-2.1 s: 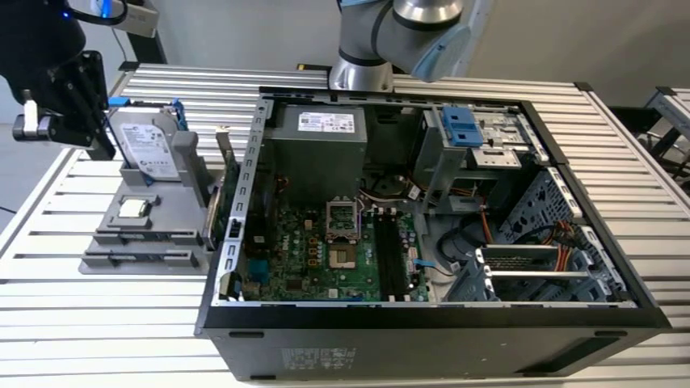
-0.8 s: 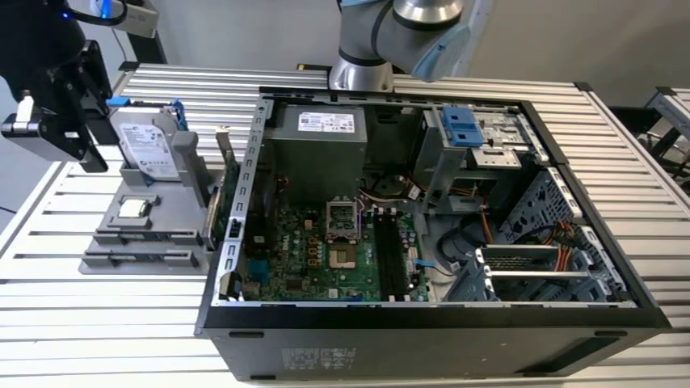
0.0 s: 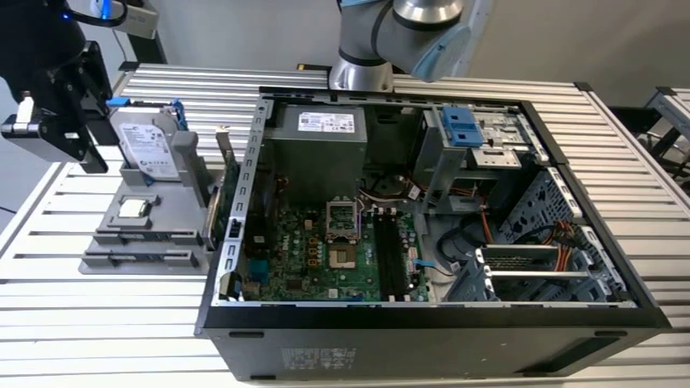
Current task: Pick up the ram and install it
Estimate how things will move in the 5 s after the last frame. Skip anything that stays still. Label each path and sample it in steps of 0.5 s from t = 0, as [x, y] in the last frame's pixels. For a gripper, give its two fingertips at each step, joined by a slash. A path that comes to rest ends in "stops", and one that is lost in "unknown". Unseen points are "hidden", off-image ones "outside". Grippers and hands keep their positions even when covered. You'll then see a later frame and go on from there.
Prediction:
gripper: [110, 120]/[85, 178] [111, 124]/[87, 182] [114, 131]/[91, 188] [117, 138]/[94, 196] [120, 144]/[97, 202] [123, 151]/[100, 209] [124, 158]/[102, 216] [125, 164]/[103, 222] [126, 173]/[104, 232] [127, 180]/[106, 239] [130, 186]/[109, 244]

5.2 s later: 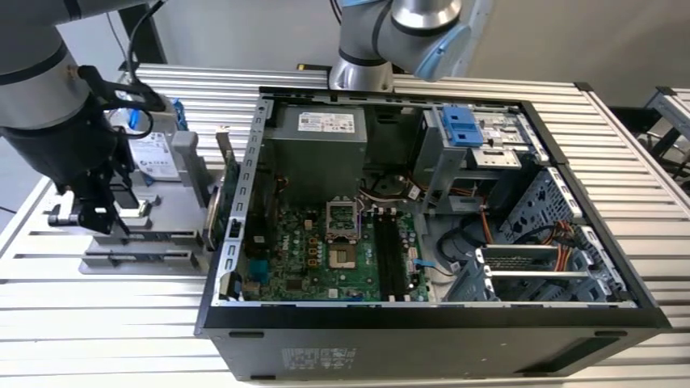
gripper: [131, 188]/[110, 246] [132, 193]/[111, 251] [134, 197]/[113, 255] [136, 202]/[115, 259] [138, 207]/[117, 263] [140, 211]/[119, 267] [143, 214]/[122, 269] [144, 217]/[124, 272] [145, 219]/[126, 274] stops

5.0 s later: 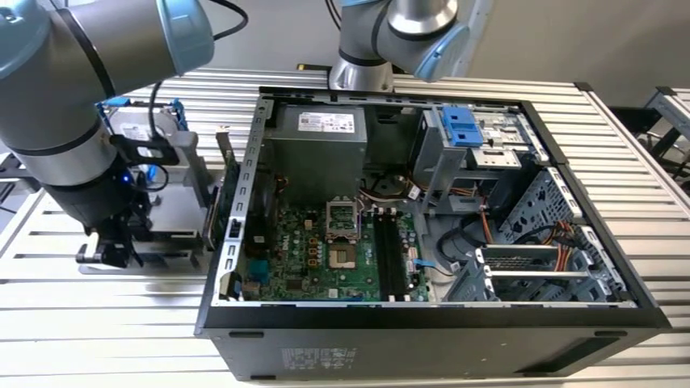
gripper: [146, 223]/[125, 278] [146, 224]/[125, 279] [147, 226]/[126, 280] [140, 258]/[140, 258] stops

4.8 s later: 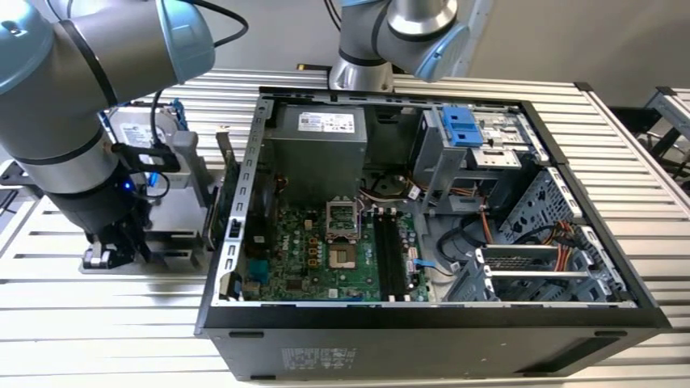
RAM stick: [140, 259] [139, 257] [136, 253] [128, 245] [122, 237] [118, 231] [113, 222] [108, 212] [100, 200] [90, 187] [79, 170]
gripper: [140, 258]/[140, 258] [140, 258]/[140, 258] [135, 252]/[135, 252] [129, 243]/[129, 243] [124, 235]/[124, 235] [122, 231]/[122, 231] [115, 221]/[115, 221] [107, 210]/[107, 210] [99, 197]/[99, 197] [89, 183]/[89, 183] [79, 168]/[79, 168]

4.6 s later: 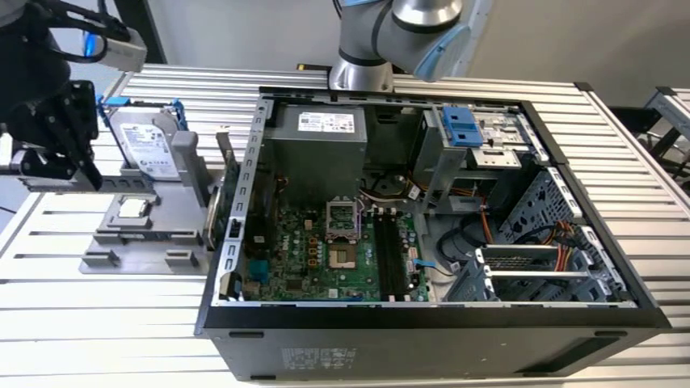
RAM stick: [88, 184] [77, 167] [71, 155] [73, 152] [79, 150] [101, 149] [124, 149] [146, 149] [169, 150] [192, 151] [216, 152]
gripper: [87, 181]/[87, 181] [77, 165]/[77, 165] [66, 150]/[66, 150] [66, 149]/[66, 149] [83, 149]/[83, 149] [107, 150]/[107, 150] [131, 150]/[131, 150] [154, 151]/[154, 151] [178, 151]/[178, 151] [201, 152]/[201, 152] [224, 152]/[224, 152]

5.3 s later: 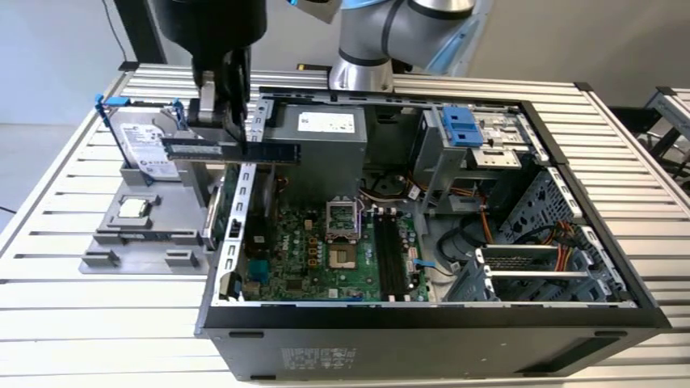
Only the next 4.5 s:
RAM stick: [231, 152] [254, 152] [278, 152] [302, 152] [322, 152] [345, 153] [366, 153] [387, 154] [408, 155] [423, 155]
gripper: [239, 152]/[239, 152] [261, 153]/[261, 153] [284, 153]/[284, 153] [306, 153]/[306, 153] [329, 154]/[329, 154] [351, 154]/[351, 154] [371, 155]/[371, 155] [392, 155]/[392, 155] [414, 156]/[414, 156] [424, 156]/[424, 156]

